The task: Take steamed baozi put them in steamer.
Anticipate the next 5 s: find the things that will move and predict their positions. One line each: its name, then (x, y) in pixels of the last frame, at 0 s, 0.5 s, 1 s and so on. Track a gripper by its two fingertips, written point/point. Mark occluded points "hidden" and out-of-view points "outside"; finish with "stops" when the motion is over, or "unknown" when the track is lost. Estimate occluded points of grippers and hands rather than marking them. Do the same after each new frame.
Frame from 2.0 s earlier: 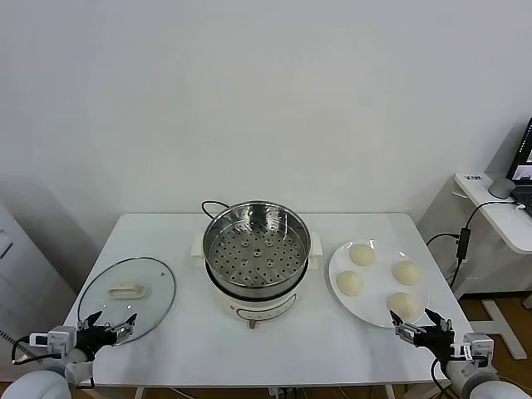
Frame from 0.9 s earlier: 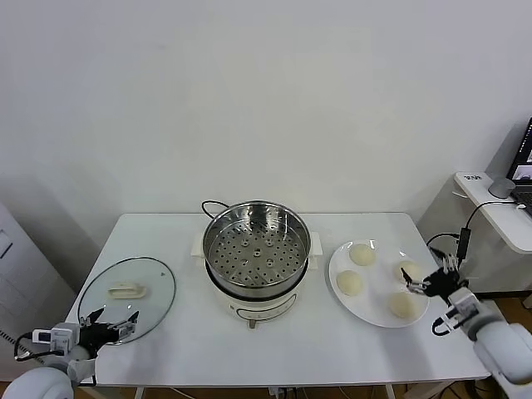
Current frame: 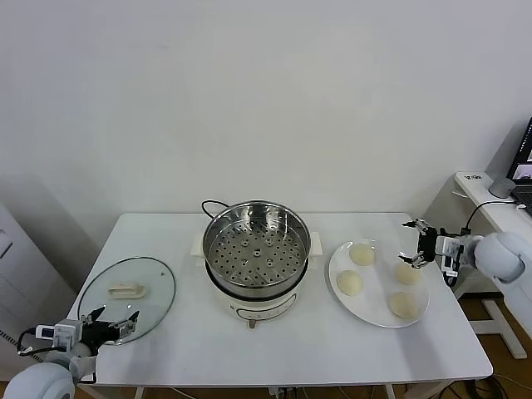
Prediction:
white baozi: (362, 254) (362, 254) (362, 254) (362, 254) (361, 252) (360, 239) (338, 206) (290, 193) (268, 209) (264, 217) (260, 225)
robot's right gripper: (402, 227)/(399, 256) (381, 230)/(387, 257) (370, 239)/(379, 264) (361, 241)/(370, 264) (361, 248)/(367, 263) (362, 234)/(368, 248) (325, 187)/(334, 201) (275, 190)/(290, 201) (260, 213)/(276, 220) (254, 227)/(270, 232) (249, 228)/(272, 234)

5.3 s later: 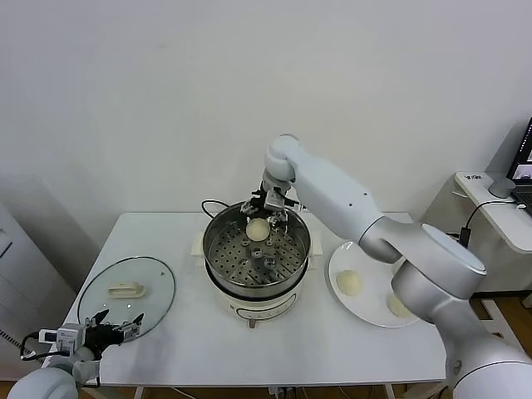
white baozi: (349, 283) (349, 283) (349, 283) (349, 283) (349, 283) (348, 271) (347, 257) (346, 243) (308, 220) (272, 219) (244, 236)
robot's right gripper: (249, 218)/(277, 227) (291, 196)/(319, 211) (339, 213)/(356, 238) (349, 246)/(359, 272) (352, 265)/(360, 291) (350, 275)/(356, 294) (353, 278)/(358, 292) (348, 237)/(353, 251) (306, 205)/(309, 220) (263, 218)/(263, 233) (244, 233)/(244, 248)

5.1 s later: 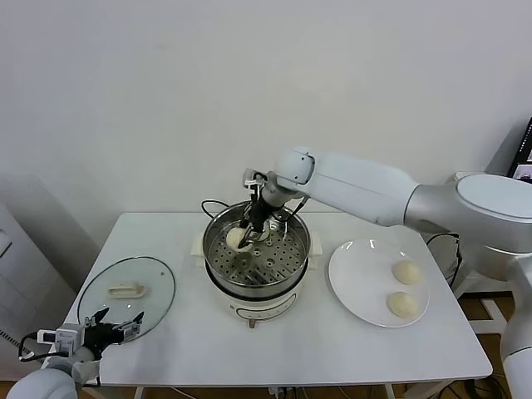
white baozi: (402, 304) (402, 304) (402, 304) (402, 304) (402, 304) (402, 304) (402, 304) (402, 304) (385, 272) (368, 240) (319, 210)
robot's right gripper: (243, 236)/(243, 250) (239, 241)/(238, 260) (254, 223)/(254, 250) (326, 213)/(333, 240) (379, 246)/(392, 274) (393, 272)/(408, 300) (398, 283)/(413, 311) (399, 295)/(410, 315) (401, 296)/(410, 312) (376, 239)/(385, 254) (308, 199)/(320, 213)

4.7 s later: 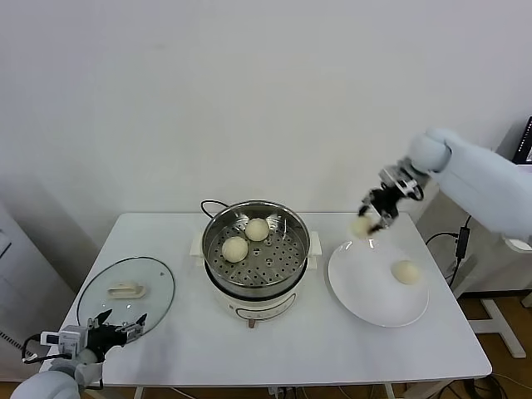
white baozi: (362, 227) (296, 210) (260, 238) (257, 262) (258, 272) stops
robot's right gripper: (353, 213)/(363, 228) (278, 204)/(293, 217) (252, 239)/(271, 247) (249, 265)/(269, 268) (249, 278)/(273, 278) (249, 250)/(282, 254) (312, 194)/(338, 213) (376, 209)/(396, 233) (398, 241)/(416, 265) (402, 256)/(417, 281) (403, 262)/(413, 282)

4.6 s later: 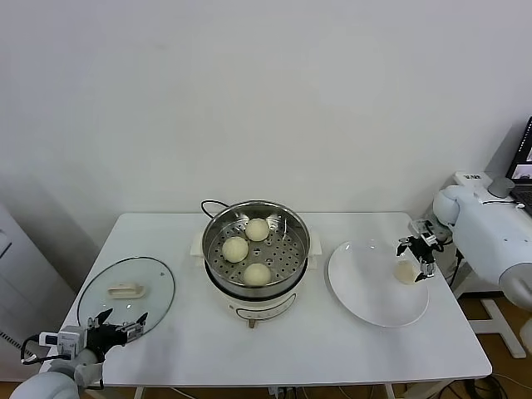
white baozi: (407, 272) (407, 271) (406, 267) (384, 233) (343, 213) (311, 221) (288, 233) (284, 241) (281, 249) stops
robot's left gripper: (111, 312)/(144, 315) (113, 312)/(146, 315) (112, 312)/(146, 315) (112, 311)/(145, 314) (113, 310)/(147, 313) (113, 311)/(147, 314) (113, 311)/(147, 314) (113, 312)/(147, 315) (113, 312)/(147, 315) (108, 307)/(142, 309) (106, 300)/(140, 301)
robot's right gripper: (402, 258)/(417, 283) (404, 264)/(413, 281) (405, 260)/(411, 273) (382, 223)/(387, 237) (341, 204)/(344, 218) (305, 210)/(306, 225) (290, 228)/(289, 243) (285, 239)/(284, 255) (288, 228)/(285, 254) (292, 189)/(281, 211) (324, 158)/(303, 173)

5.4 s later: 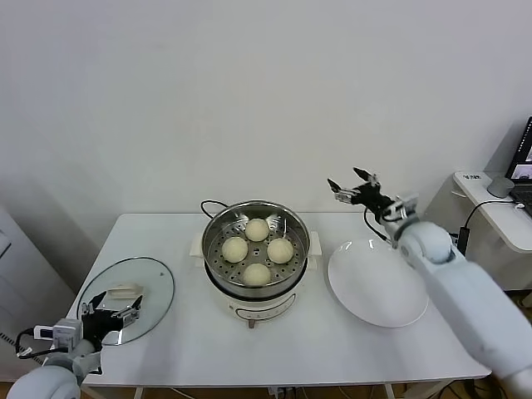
glass lid with cream handle: (126, 300) (126, 300) (126, 300) (126, 300) (126, 300) (126, 300) (122, 296) (112, 275) (135, 253) (157, 231) (198, 230)
robot's left gripper: (105, 295)/(139, 298) (96, 284)/(129, 295) (94, 276)/(117, 297) (107, 276)/(118, 298) (121, 273)/(124, 294) (123, 268)/(125, 286) (123, 270)/(124, 276) (112, 253)/(113, 254) (115, 220)/(116, 222) (153, 205)/(154, 207) (196, 204)/(197, 206)
robot's right gripper: (360, 173)/(335, 182) (399, 214)/(370, 217) (407, 243)/(378, 243) (409, 251)/(380, 251) (409, 256)/(380, 255) stops

